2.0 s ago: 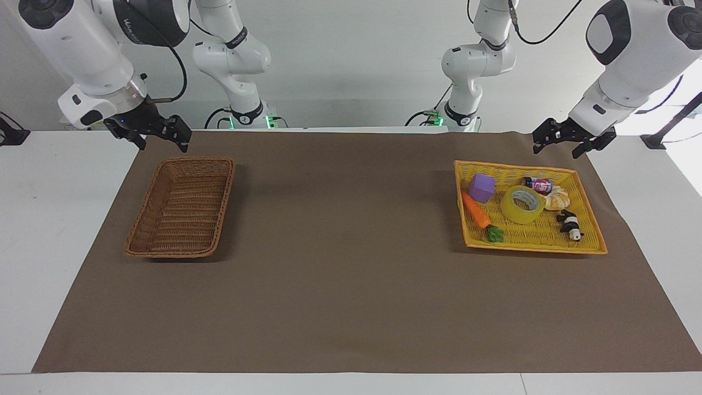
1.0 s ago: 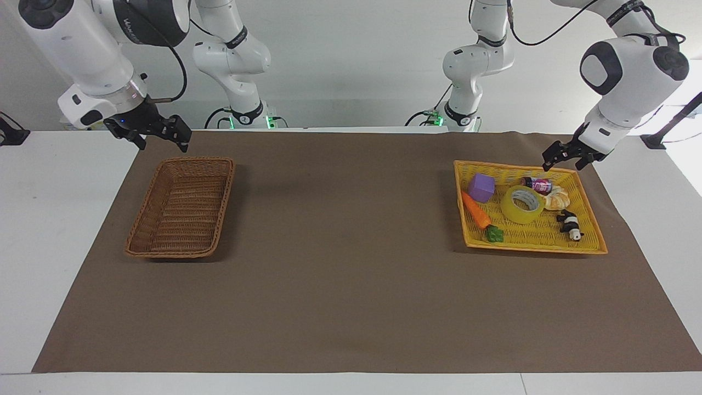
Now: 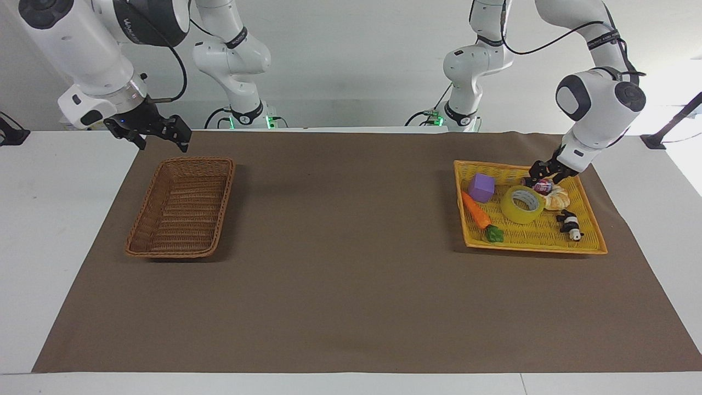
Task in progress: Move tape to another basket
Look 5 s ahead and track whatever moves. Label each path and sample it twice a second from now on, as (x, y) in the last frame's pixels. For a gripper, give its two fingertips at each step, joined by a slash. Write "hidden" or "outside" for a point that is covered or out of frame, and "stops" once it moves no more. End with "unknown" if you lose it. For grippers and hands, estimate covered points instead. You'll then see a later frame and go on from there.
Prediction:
yellow tape roll: (522, 204) (522, 204) (522, 204) (522, 204) (522, 204) (521, 203) (518, 199) (515, 192) (481, 179) (413, 165) (385, 160)
robot's left gripper: (533, 184)/(555, 182) (533, 186)/(550, 185) (531, 195)/(546, 193) (531, 200)/(544, 199) (528, 199)/(540, 198) (524, 201)/(536, 200) (526, 202)/(532, 202) (534, 195)/(540, 194) (482, 185)/(489, 184) (403, 163)/(410, 162) (394, 164)/(401, 163)
robot's right gripper: (145, 146)/(184, 149) (145, 146)/(184, 149) (145, 146)/(184, 149) (145, 146)/(184, 149) (145, 146)/(184, 149) (145, 146)/(184, 149) (145, 146)/(184, 149) (145, 146)/(184, 149) (145, 146)/(184, 149) (145, 146)/(184, 149) (192, 155)/(225, 147)

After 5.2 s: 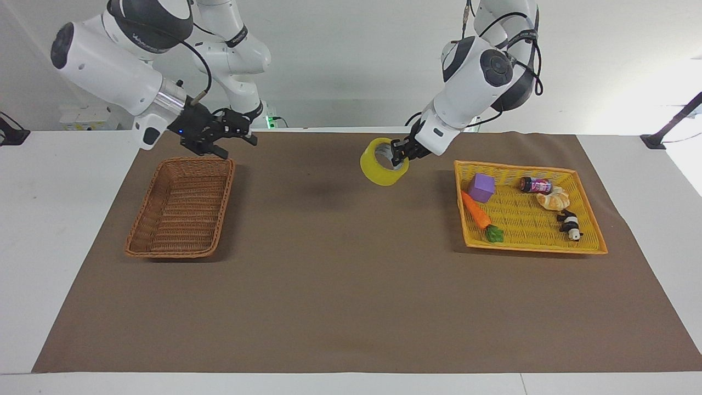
yellow tape roll: (385, 161) (388, 162) (390, 163) (399, 167) stops
robot's left gripper: (394, 164)/(401, 164) (399, 166)/(406, 165) (400, 166)/(407, 165) (410, 169)/(416, 169) (410, 169)/(417, 169) (410, 169)/(416, 169) (410, 169)/(417, 168) (410, 169)/(416, 168) (409, 169)/(415, 168) (409, 169)/(416, 168) (412, 157)/(436, 154)
robot's right gripper: (232, 156)/(258, 142) (322, 176)/(341, 158) (355, 169)/(375, 155) (365, 163)/(385, 147) (367, 161)/(387, 146) (367, 161)/(387, 146) (367, 164)/(387, 148) (373, 165)/(393, 149) (381, 163)/(395, 152) stops

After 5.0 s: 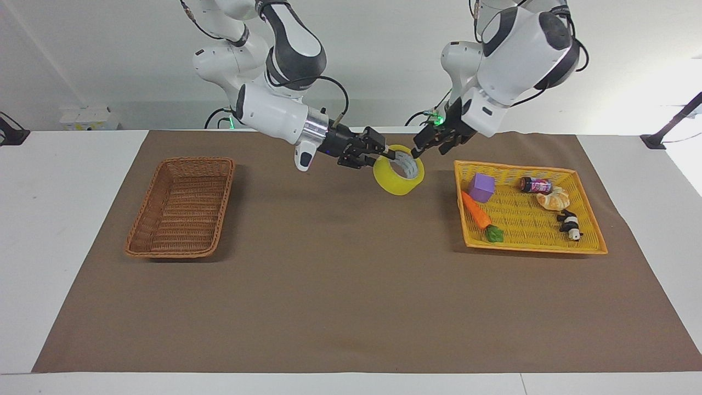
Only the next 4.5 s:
yellow tape roll: (398, 170) (360, 178) (250, 190) (190, 195) (192, 202) (187, 205) stops
robot's left gripper: (416, 156)/(440, 153) (517, 157)/(545, 151) (559, 155)/(590, 149) (554, 155)/(585, 150) (550, 155)/(581, 151) (548, 156)/(580, 152) (539, 151)/(572, 148) (542, 154)/(575, 151) (542, 157)/(575, 153) unknown
robot's right gripper: (382, 165)/(394, 156) (354, 174)/(364, 165) (228, 185)/(236, 177) (178, 191)/(184, 184) (182, 200)/(189, 193) (165, 201)/(181, 187) (140, 182)/(172, 170) (128, 140)/(168, 136) (123, 143)/(163, 141) unknown

